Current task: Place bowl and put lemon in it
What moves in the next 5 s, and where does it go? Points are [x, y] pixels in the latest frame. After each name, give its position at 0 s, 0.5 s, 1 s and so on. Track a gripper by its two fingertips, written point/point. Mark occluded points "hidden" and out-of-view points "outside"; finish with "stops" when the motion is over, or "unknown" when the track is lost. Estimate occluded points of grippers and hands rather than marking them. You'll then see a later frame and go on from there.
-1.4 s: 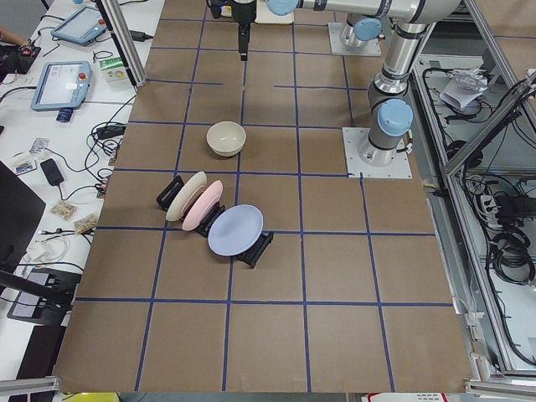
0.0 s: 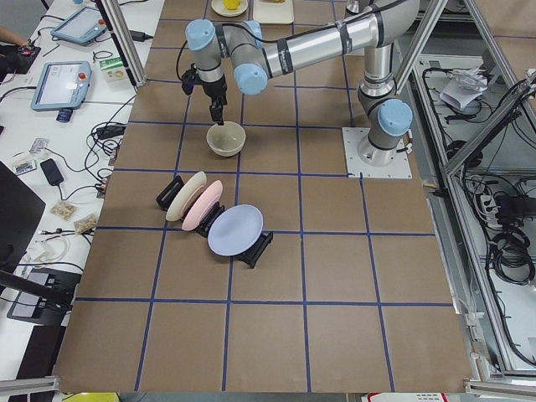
cream bowl: [226, 138] [226, 138] [226, 138] [226, 134] [225, 129] [228, 105] [233, 82] [236, 80] stops
yellow lemon: [231, 3] [231, 3] [231, 3] [231, 3] [231, 3] [231, 3] [231, 3] hidden hidden [240, 6] [241, 25]
left gripper: [220, 125]/[218, 119] [221, 143]/[219, 137] [221, 160]/[219, 153] [223, 154]/[220, 150] [225, 149]/[221, 147] [229, 124]/[224, 123] [234, 100]/[229, 99] [238, 97]/[233, 96] [241, 94]/[237, 92] [230, 95]/[228, 90] [232, 87]/[231, 82]
right gripper: outside outside outside outside outside outside outside outside outside [240, 11]/[240, 4] [240, 29]/[240, 23]

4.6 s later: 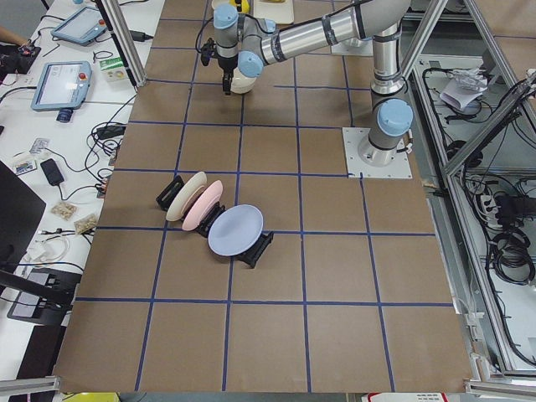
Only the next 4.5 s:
yellow lemon: [240, 6] [241, 28] [241, 51] [241, 73] [241, 77] stops
left gripper: [228, 95]/[226, 90] [233, 86]/[232, 81] [238, 77]/[237, 72] [243, 68]/[243, 62] stops
right gripper: [240, 11]/[240, 4] [240, 33]/[240, 26] [241, 55]/[241, 49] [242, 77]/[241, 71] [242, 80]/[241, 73] [241, 81]/[241, 73] [241, 69]/[241, 61] [241, 49]/[241, 43] outside outside

